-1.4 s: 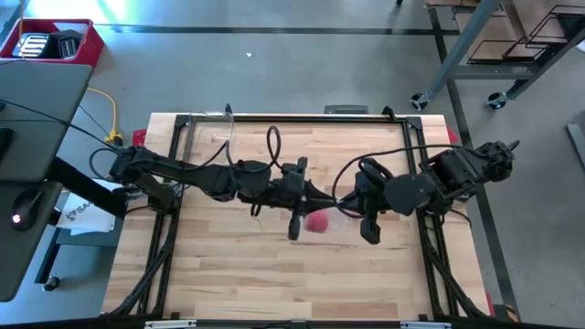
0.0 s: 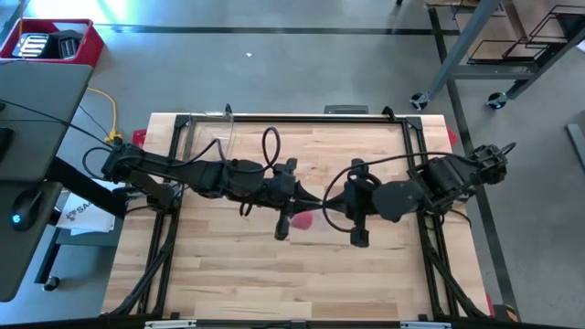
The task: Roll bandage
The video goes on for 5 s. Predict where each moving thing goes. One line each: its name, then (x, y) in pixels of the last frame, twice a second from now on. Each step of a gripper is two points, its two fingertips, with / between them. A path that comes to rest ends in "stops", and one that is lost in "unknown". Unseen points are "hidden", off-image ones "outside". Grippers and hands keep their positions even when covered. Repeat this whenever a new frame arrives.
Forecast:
pink bandage roll: (302, 218) (298, 216) (294, 214) (291, 214) (303, 217) (305, 215) (316, 214) (301, 218) (299, 218) (299, 216) (307, 207)
robot's left gripper: (324, 202)/(323, 204) (314, 198)/(314, 200) (313, 197)/(312, 199) (313, 197)/(313, 199) (311, 194)/(311, 205) (313, 197)/(313, 202) (308, 198)/(308, 200) (306, 201)/(306, 202) (302, 207)/(302, 207) (301, 203)/(301, 207) (299, 189)/(301, 201)
robot's right gripper: (325, 208)/(325, 207) (327, 206)/(327, 206) (321, 203)/(323, 194) (311, 203)/(311, 202) (312, 202)/(312, 202) (312, 202)/(312, 202) (315, 200)/(315, 200) (316, 200)/(316, 200) (308, 207)/(310, 197) (305, 201)/(305, 201) (328, 190)/(328, 190)

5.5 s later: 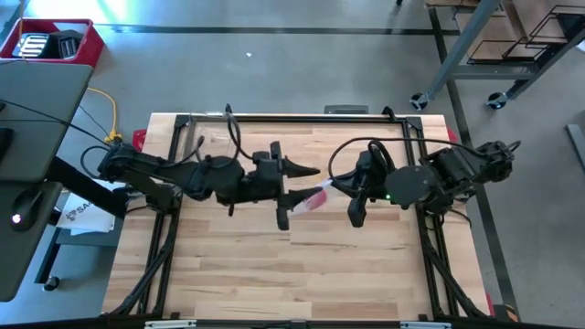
pink bandage roll: (314, 198) (315, 197) (316, 196) (313, 198) (298, 212) (302, 218) (308, 232) (306, 229) stops
clear zip bag: (313, 196) (316, 195) (319, 193) (319, 194) (307, 209) (308, 215) (310, 225) stops
robot's left gripper: (320, 173)/(322, 188) (309, 173)/(316, 189) (318, 177)/(323, 187) (313, 177)/(313, 178) (309, 205)/(309, 205) (310, 205)/(310, 205) (315, 209)/(315, 209) stops
robot's right gripper: (328, 181)/(328, 181) (332, 174)/(332, 174) (331, 172)/(331, 172) (331, 176)/(331, 176) (326, 196)/(327, 187) (321, 211)/(320, 204) (316, 213)/(315, 211) (318, 207)/(318, 198) (326, 212)/(326, 207) (317, 216)/(317, 215) (319, 216)/(319, 211)

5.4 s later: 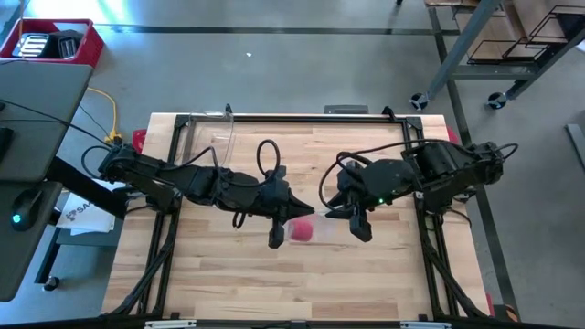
pink bandage roll: (302, 230) (302, 230) (302, 232) (302, 228) (301, 222) (300, 219) (303, 222) (323, 226) (316, 230) (298, 234) (291, 236)
clear zip bag: (310, 226) (309, 225) (308, 227) (309, 225) (308, 221) (307, 218) (309, 219) (322, 221) (321, 225) (309, 230) (301, 232)
robot's left gripper: (314, 210)/(314, 210) (313, 210)/(313, 210) (313, 209)/(313, 209) (313, 210)/(313, 210) (313, 210)/(313, 210) (313, 209)/(313, 209) (313, 206)/(313, 218) (315, 207)/(316, 217) (322, 219)/(322, 221) (304, 222)/(304, 222) (304, 223)/(304, 223)
robot's right gripper: (327, 216)/(327, 208) (322, 216)/(322, 214) (312, 217)/(312, 214) (321, 206)/(323, 195) (328, 215)/(328, 210) (324, 216)/(324, 216) (324, 211)/(324, 211) (327, 208)/(327, 208) (329, 211)/(329, 211) (330, 214)/(330, 209) (317, 232)/(318, 220)

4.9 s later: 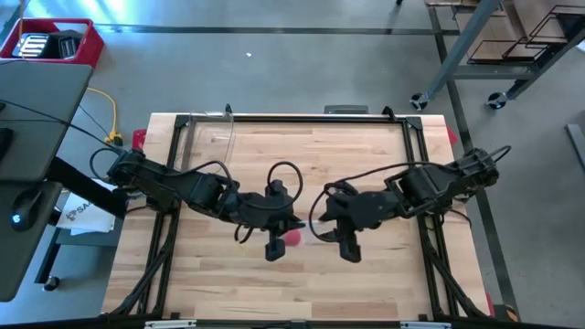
pink bandage roll: (291, 236) (299, 239) (307, 244) (315, 246) (322, 237) (319, 237) (318, 239) (317, 241) (314, 234) stops
clear zip bag: (301, 232) (305, 234) (314, 238) (323, 240) (328, 236) (326, 235) (326, 236) (325, 238) (322, 232) stops
robot's left gripper: (304, 223)/(304, 223) (308, 222)/(308, 225) (316, 219)/(318, 228) (314, 224)/(315, 236) (329, 217)/(328, 234) (335, 222)/(335, 230) (334, 225)/(334, 230) (333, 230)/(333, 230) (326, 226)/(326, 226) (325, 221)/(325, 221) (326, 221)/(326, 221)
robot's right gripper: (319, 237)/(319, 223) (320, 224)/(320, 224) (333, 222)/(333, 221) (346, 232)/(346, 232) (348, 231)/(348, 231) (346, 232)/(346, 232) (346, 232)/(346, 232) (345, 228)/(345, 228) (339, 225)/(339, 218) (328, 225)/(328, 223) (324, 222)/(324, 220)

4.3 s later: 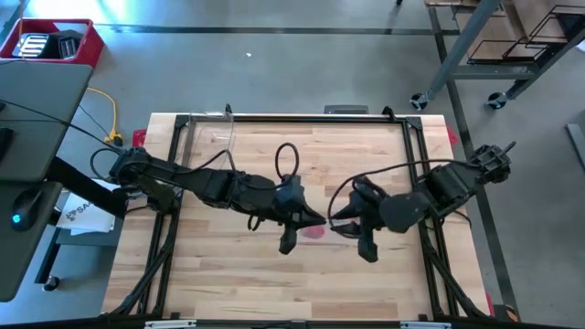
robot's left gripper: (325, 221)/(325, 221) (325, 221)/(325, 221) (326, 220)/(326, 220) (326, 221)/(326, 221) (325, 223)/(325, 226) (334, 216)/(333, 232) (337, 220)/(337, 224) (331, 215)/(332, 225) (334, 216)/(334, 222) stops

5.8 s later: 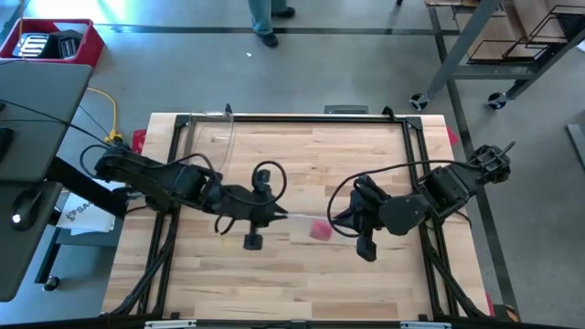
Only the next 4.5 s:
pink bandage roll: (321, 230) (317, 228) (314, 223) (315, 231) (270, 195) (235, 164) (210, 145) (206, 151) (205, 162) (203, 162)
clear zip bag: (316, 226) (313, 223) (310, 219) (316, 226) (273, 192) (233, 163) (205, 144) (206, 151) (208, 162) (207, 164)
robot's left gripper: (287, 212)/(287, 215) (266, 209)/(265, 217) (312, 204)/(311, 224) (316, 216)/(315, 226) (282, 193)/(282, 193) (229, 140)/(229, 140) (217, 136)/(217, 136) (208, 143)/(208, 143) (199, 158)/(197, 167) (194, 157)/(195, 166)
robot's right gripper: (333, 222)/(333, 222) (330, 218)/(330, 218) (328, 211)/(328, 211) (328, 213)/(328, 213) (332, 212)/(333, 206) (345, 191)/(346, 182) (360, 176)/(360, 168) (358, 156)/(361, 147) (348, 137)/(352, 129) (348, 134)/(351, 126)

